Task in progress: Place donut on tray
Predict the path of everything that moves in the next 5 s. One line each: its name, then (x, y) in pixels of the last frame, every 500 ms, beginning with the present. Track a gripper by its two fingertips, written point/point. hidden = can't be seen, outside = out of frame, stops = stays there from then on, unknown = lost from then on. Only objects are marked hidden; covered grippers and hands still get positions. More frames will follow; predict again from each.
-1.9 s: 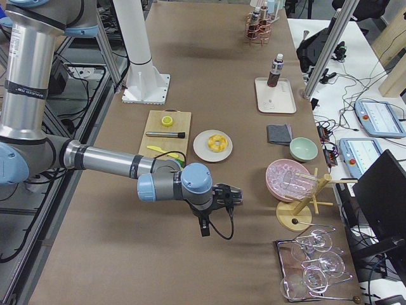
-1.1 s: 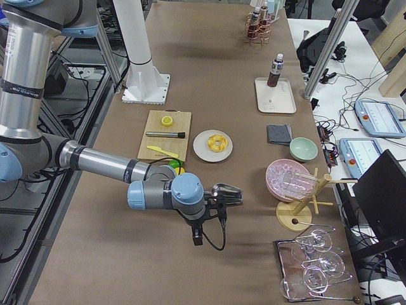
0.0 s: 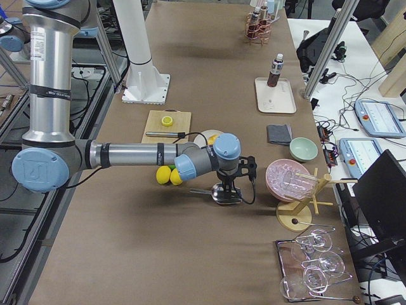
white round plate: (213, 146) (213, 146) (213, 146) (213, 146) (213, 145) (214, 142) (216, 137) (231, 122) (250, 103) (260, 98) (268, 96)
yellow glazed donut: (217, 143) (217, 143) (217, 143) (217, 143) (217, 142) (218, 140) (222, 135) (237, 120) (256, 103) (266, 97) (274, 96)
black robot gripper: (228, 198)/(228, 194) (224, 187)/(223, 182) (219, 175)/(219, 170) (215, 172)/(215, 168) (213, 170)/(213, 165) (214, 164)/(214, 160) (217, 156)/(217, 153) (229, 139)/(229, 135) (241, 116)/(243, 113) (249, 109)/(251, 106) (256, 107)/(257, 103)

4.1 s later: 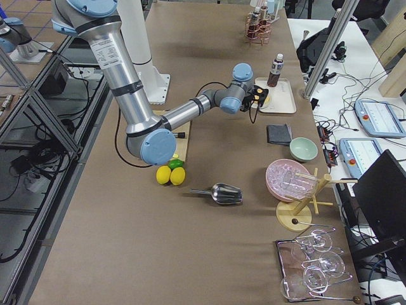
white round plate: (254, 99) (262, 97) (270, 95) (275, 94) stops
yellow glazed donut: (260, 98) (268, 97) (275, 96) (280, 95) stops
black robot gripper: (244, 111)/(246, 108) (251, 109)/(252, 105) (257, 106)/(258, 103) (261, 105)/(262, 101) (258, 106)/(260, 102) (256, 108)/(257, 105) (253, 118)/(251, 114) (248, 146)/(245, 143) (239, 172)/(237, 169) (230, 198)/(229, 194) (221, 223)/(220, 219)

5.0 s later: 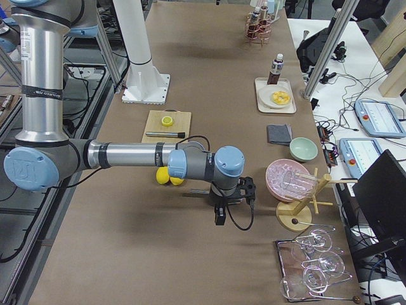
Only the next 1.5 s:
black robot gripper: (220, 225)/(219, 221) (218, 227)/(218, 223) (216, 229)/(216, 225) (214, 231)/(214, 227)

